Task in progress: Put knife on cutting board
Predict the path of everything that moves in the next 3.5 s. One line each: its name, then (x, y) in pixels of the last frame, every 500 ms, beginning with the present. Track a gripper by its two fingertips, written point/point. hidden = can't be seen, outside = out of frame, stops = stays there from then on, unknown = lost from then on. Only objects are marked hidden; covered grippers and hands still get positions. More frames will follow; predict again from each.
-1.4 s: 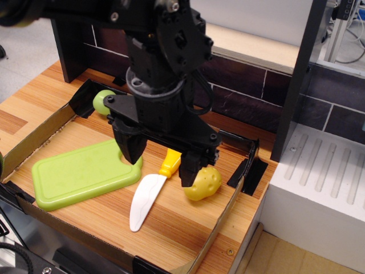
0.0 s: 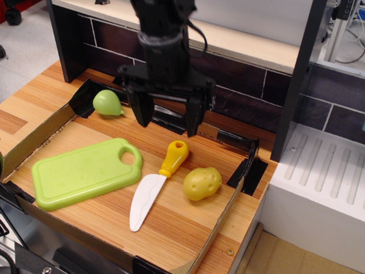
toy knife with yellow handle: (156, 186) (157, 186) (158, 186) (159, 186) (142, 172) (121, 155) (102, 150) (86, 163)
black robot gripper: (144, 126)/(191, 136) (151, 137)/(191, 146) (158, 147)/(191, 157) (165, 158)/(191, 167) (155, 148)/(177, 158) (142, 133)/(160, 145) (129, 131)/(143, 144) (118, 149)/(126, 163)

